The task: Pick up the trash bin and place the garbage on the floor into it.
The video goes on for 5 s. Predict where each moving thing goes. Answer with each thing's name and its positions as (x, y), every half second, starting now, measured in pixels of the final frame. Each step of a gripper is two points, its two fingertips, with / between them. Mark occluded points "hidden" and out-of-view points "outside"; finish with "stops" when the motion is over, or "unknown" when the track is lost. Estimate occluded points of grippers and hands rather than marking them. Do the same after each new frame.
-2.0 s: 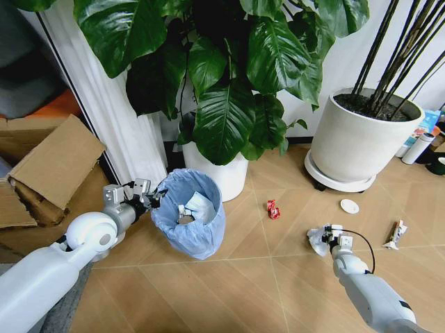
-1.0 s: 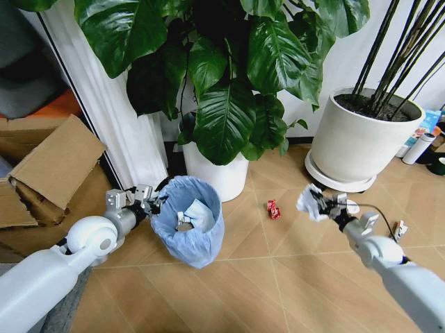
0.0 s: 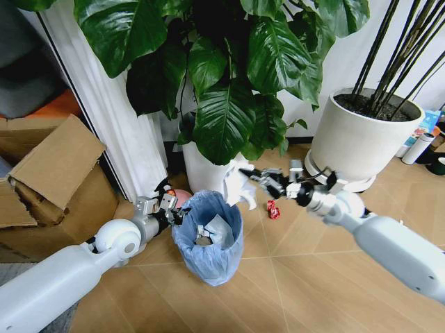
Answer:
trash bin with blue liner: (208, 237) (209, 233) (203, 224) (192, 219) (183, 223) (182, 228) (181, 229) stops
crumpled white tissue: (239, 184) (218, 203) (210, 209) (197, 214) (189, 219) (188, 223) stops
crushed red can: (273, 210) (273, 210) (273, 210) (273, 210) (273, 210) (273, 210) (273, 210) (273, 212) (273, 213) (264, 216) (249, 221)
white cup lid: hidden (350, 206) (350, 206) (350, 206) (350, 206) (350, 206) (350, 207) (350, 208) (351, 210) (343, 213) (330, 217)
long snack wrapper: (396, 235) (396, 235) (396, 235) (396, 235) (396, 235) (396, 235) (396, 236) (398, 238) (399, 239) (391, 243) (377, 249)
robot's left gripper: (188, 210)/(188, 210) (190, 206)/(190, 206) (188, 203)/(189, 203) (165, 194)/(165, 194) (159, 201)/(159, 201) (160, 205)/(161, 205) (157, 208)/(157, 208) stops
robot's right gripper: (247, 169)/(247, 169) (220, 189)/(220, 189) (212, 193)/(211, 202) (271, 157)/(259, 170) (329, 177)/(309, 182) (350, 207)/(328, 211) (376, 235)/(351, 233) stops

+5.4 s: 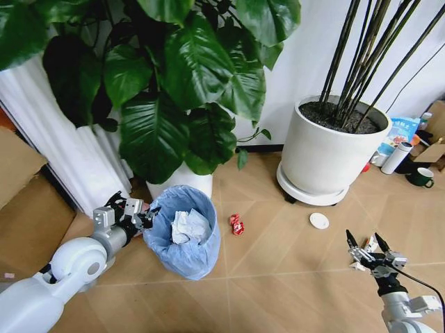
trash bin with blue liner: (183, 231) (182, 233) (179, 234) (179, 234) (179, 234) (179, 234) (180, 234) (181, 233) (184, 235) (191, 246) (197, 253)
crumpled white tissue: (189, 227) (189, 228) (186, 229) (185, 230) (185, 230) (186, 229) (188, 229) (189, 228) (192, 230) (200, 240) (206, 248)
crushed red can: (236, 224) (226, 237) (224, 241) (224, 241) (224, 241) (224, 241) (224, 240) (225, 239) (230, 235) (252, 217) (266, 203)
white cup lid: (319, 221) (313, 233) (312, 237) stops
long snack wrapper: (366, 253) (359, 270) (359, 274) stops
robot's left gripper: (159, 209)/(159, 209) (159, 210)/(159, 210) (155, 211)/(155, 211) (152, 211)/(152, 211) (154, 209)/(155, 209) (156, 209)/(156, 209) (157, 206)/(157, 206) (158, 203)/(159, 203) (160, 209)/(160, 209) (169, 220)/(170, 220) (178, 223)/(178, 223)
robot's right gripper: (374, 234)/(349, 232) (372, 233)/(348, 232) (341, 228)/(320, 233) (279, 226)/(265, 235) (250, 231)/(238, 241) (235, 231)/(223, 241) (230, 232)/(217, 242) (226, 233)/(218, 241) (222, 233)/(219, 235) (260, 210)/(258, 212) (268, 192)/(266, 194)

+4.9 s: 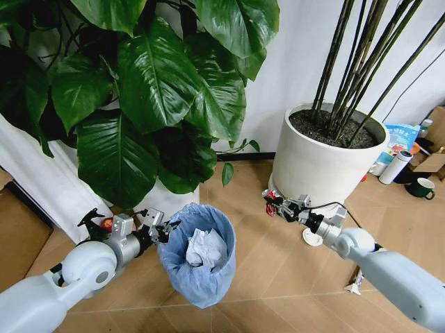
trash bin with blue liner: (197, 254) (197, 251) (197, 248) (198, 245) (196, 247) (194, 245) (193, 241) (191, 241) (190, 239) stops
crumpled white tissue: (206, 248) (206, 246) (205, 244) (207, 241) (206, 241) (205, 240) (203, 237) (202, 236) (200, 234) stops
crushed red can: (270, 203) (246, 205) (222, 208) (202, 220) (190, 241) (182, 245) (180, 241) (179, 241) (178, 239) stops
robot's left gripper: (178, 223)/(178, 223) (179, 220)/(179, 220) (177, 216)/(178, 216) (178, 216)/(178, 216) (177, 216)/(177, 216) (174, 216)/(174, 216) (171, 213)/(172, 213) (171, 213)/(171, 213) (169, 213)/(169, 213) (168, 210)/(168, 210) (168, 209)/(168, 209)
robot's right gripper: (268, 196)/(267, 198) (253, 181)/(252, 184) (216, 197)/(215, 200) (204, 207)/(203, 217) (210, 201)/(207, 223) (261, 180)/(249, 195) (327, 207)/(308, 214) (362, 247)/(338, 246) (356, 253)/(334, 253) (334, 239)/(317, 246) (327, 241)/(312, 250)

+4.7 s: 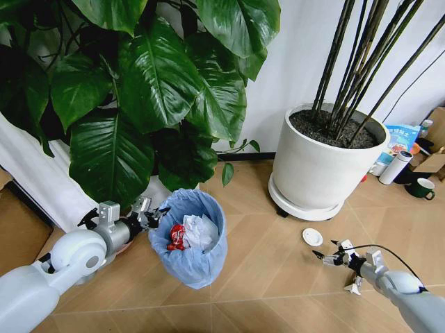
robot's right gripper: (330, 242)/(314, 251) (330, 242)/(316, 252) (323, 234)/(309, 243) (320, 235)/(307, 243) (319, 241)/(306, 249) (316, 238)/(303, 246) (313, 239)/(300, 247) (307, 242)/(300, 246) (306, 249)/(306, 249) (308, 251)/(308, 251) (304, 243)/(304, 243)

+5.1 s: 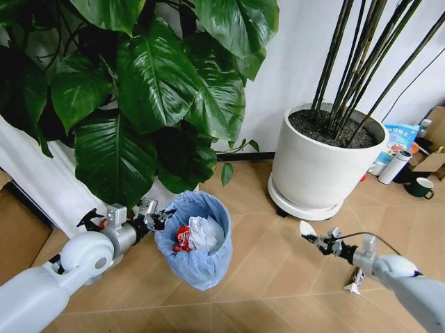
trash bin with blue liner: (194, 239) (198, 249) (207, 247) (215, 245) (214, 245) (213, 246) (214, 245) (214, 244) (214, 243) (209, 246) (204, 246)
crumpled white tissue: (205, 234) (209, 244) (217, 242) (224, 240) (223, 240) (222, 241) (223, 240) (223, 239) (223, 238) (216, 240) (211, 240)
crushed red can: (182, 239) (186, 248) (195, 245) (202, 243) (201, 243) (200, 243) (201, 243) (202, 242) (201, 241) (195, 243) (191, 243)
white cup lid: (309, 232) (286, 195) (252, 198) (225, 202) (228, 208) (230, 215) (233, 221) (236, 226) (237, 231) (230, 233) (226, 233)
robot's left gripper: (174, 211)/(174, 211) (180, 218)/(180, 218) (188, 218)/(188, 218) (196, 214)/(196, 214) (193, 215)/(193, 215) (193, 215)/(193, 215) (193, 216)/(193, 216) (194, 215)/(194, 215) (196, 211)/(196, 211) (190, 220)/(190, 220) (184, 215)/(184, 215)
robot's right gripper: (303, 235)/(303, 235) (283, 204)/(283, 204) (258, 208)/(258, 209) (225, 214)/(225, 214) (222, 220)/(223, 229) (229, 215)/(235, 243) (226, 209)/(237, 239) (228, 206)/(241, 235) (227, 205)/(242, 234) (249, 178)/(249, 206) (316, 174)/(299, 183)

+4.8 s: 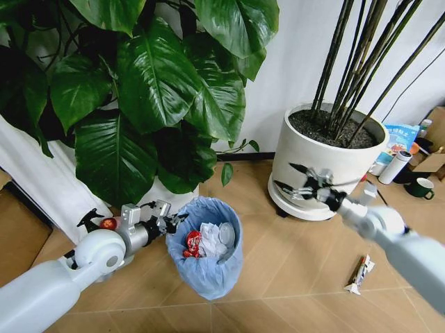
trash bin with blue liner: (206, 247) (202, 243) (200, 248) (199, 248) (199, 246) (198, 245) (198, 244) (201, 248) (210, 253) (219, 254) (227, 253)
crumpled white tissue: (212, 241) (209, 239) (207, 242) (206, 242) (206, 241) (205, 239) (205, 239) (208, 242) (217, 247) (225, 247) (233, 246)
crushed red can: (192, 244) (189, 241) (187, 246) (186, 246) (186, 244) (186, 243) (186, 242) (189, 245) (197, 249) (206, 249) (214, 248)
white cup lid: (227, 234) (224, 231) (222, 235) (221, 235) (221, 233) (221, 232) (220, 231) (223, 235) (232, 240) (240, 241) (248, 241)
long snack wrapper: (359, 275) (359, 275) (359, 275) (359, 275) (359, 274) (358, 272) (360, 268) (335, 244) (282, 210) (251, 200) (239, 204)
robot's left gripper: (187, 216)/(187, 217) (183, 213)/(183, 213) (181, 217)/(182, 217) (180, 216)/(180, 216) (179, 215)/(179, 215) (179, 214)/(179, 214) (179, 213)/(179, 213) (182, 217)/(182, 217) (191, 224)/(192, 224) (203, 220)/(203, 220) (212, 218)/(212, 218)
robot's right gripper: (285, 164)/(275, 181) (347, 200)/(325, 202) (367, 257)/(343, 249) (374, 284)/(350, 271) (362, 282)/(344, 270) (357, 278)/(351, 275) (357, 279)/(357, 279) (339, 248)/(339, 248) (294, 230)/(294, 230) (252, 218)/(252, 218) (243, 222)/(243, 223)

